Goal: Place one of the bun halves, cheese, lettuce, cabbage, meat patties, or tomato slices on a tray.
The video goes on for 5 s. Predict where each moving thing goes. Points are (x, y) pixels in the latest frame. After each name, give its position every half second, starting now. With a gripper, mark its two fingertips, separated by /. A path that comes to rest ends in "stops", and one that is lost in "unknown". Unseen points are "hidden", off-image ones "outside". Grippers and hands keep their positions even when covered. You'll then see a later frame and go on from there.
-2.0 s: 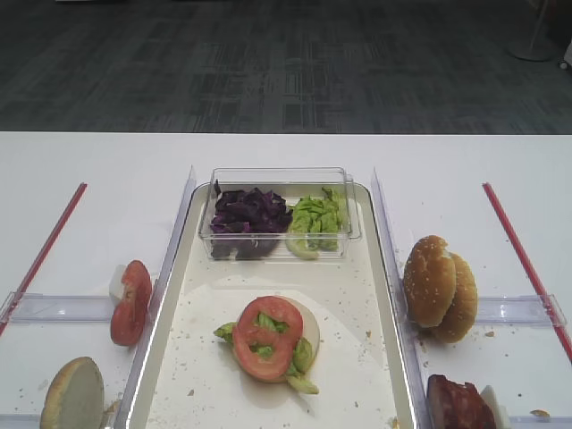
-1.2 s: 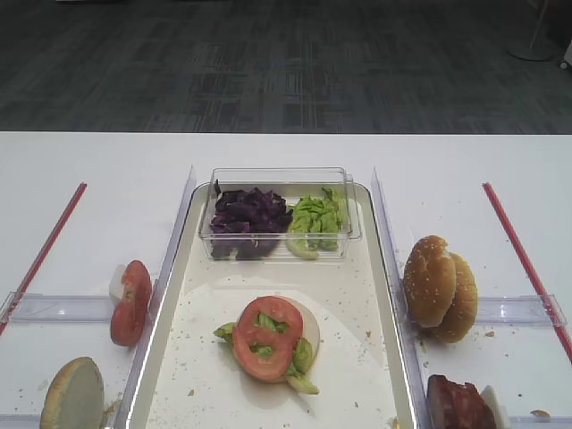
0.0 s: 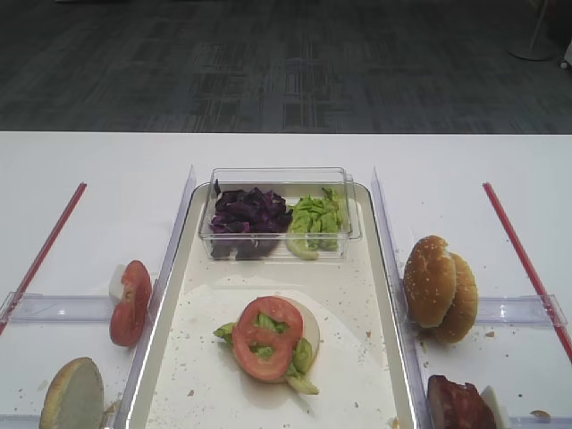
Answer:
robot's right gripper: outside outside outside (523, 397)/outside outside outside outside (382, 412)/(442, 402) (404, 414)/(463, 402) (399, 399)/(454, 390) (391, 393)/(445, 386)

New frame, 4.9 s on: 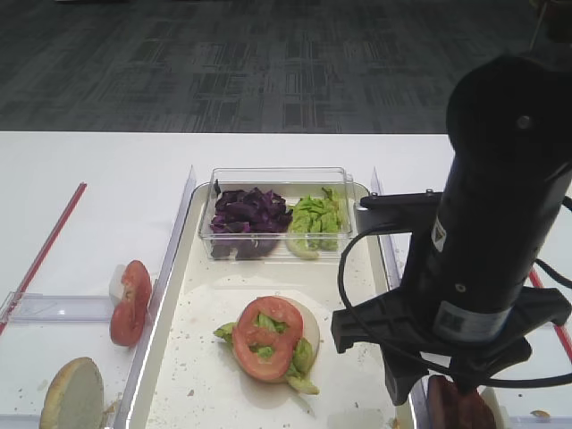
robot's right gripper: (395, 396)/(449, 388) (393, 389)/(446, 381) (402, 379)/(450, 374) (406, 390)/(455, 385) (413, 425)/(461, 420) (407, 417)/(452, 413) (403, 423)/(448, 419) (413, 421)/(450, 418) (429, 415)/(451, 412) (434, 413)/(450, 411) (435, 412)/(451, 410)

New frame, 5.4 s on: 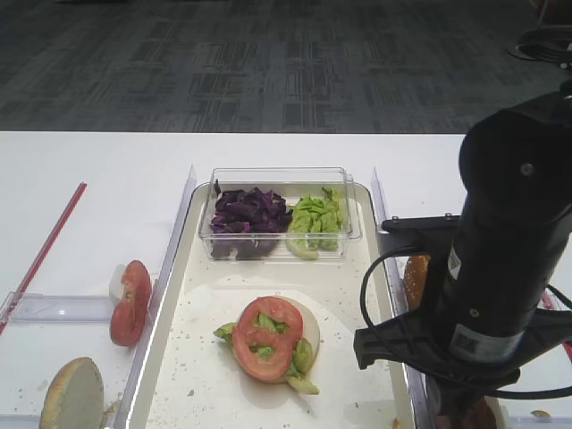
round reddish meat slice: (442, 408) (440, 396) (438, 385) (437, 370) (419, 370) (357, 367) (300, 353) (269, 345) (242, 317) (241, 308) (244, 319)
robot's right gripper: (437, 408)/(453, 405) (439, 402)/(455, 399) (435, 392)/(451, 389) (427, 364)/(444, 362) (419, 369)/(435, 366) (345, 373)/(360, 370) (272, 323)/(286, 322) (264, 341)/(278, 341) (246, 322)/(258, 322) (250, 292)/(258, 297) (251, 307)/(257, 313)

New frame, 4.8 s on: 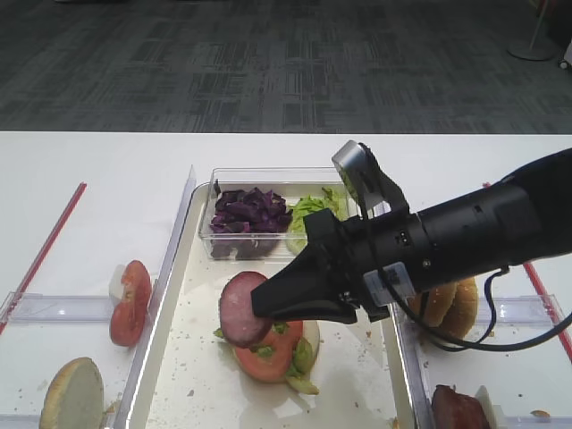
round reddish meat slice: (247, 309) (245, 328) (255, 327) (272, 308) (267, 312) (254, 328) (261, 326) stops
robot's right gripper: (254, 299)/(261, 305) (252, 314)/(258, 320) (260, 329)/(266, 335) (278, 305)/(283, 312) (282, 304)/(287, 311) (263, 320)/(268, 327) (269, 320)/(275, 326) (273, 321)/(279, 327) (270, 319)/(281, 329) (259, 304)/(280, 326) (256, 299)/(278, 323)

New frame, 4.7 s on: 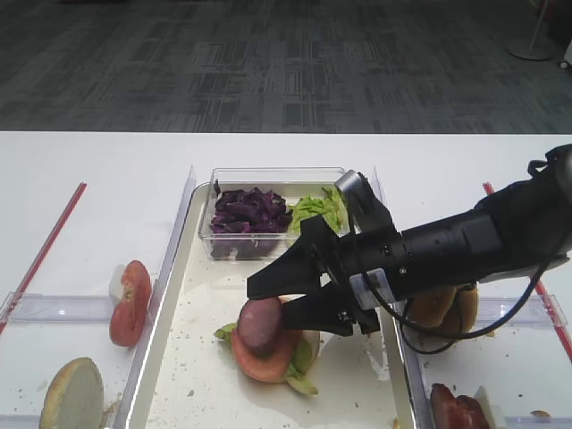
robot's right gripper: (253, 288)/(274, 313) (260, 302)/(283, 326) (286, 284)/(306, 310) (283, 281)/(303, 308) (281, 243)/(302, 269) (315, 234)/(346, 247) (385, 237)/(424, 237) (470, 250)/(516, 239) (510, 240)/(557, 235) (568, 232)/outside outside

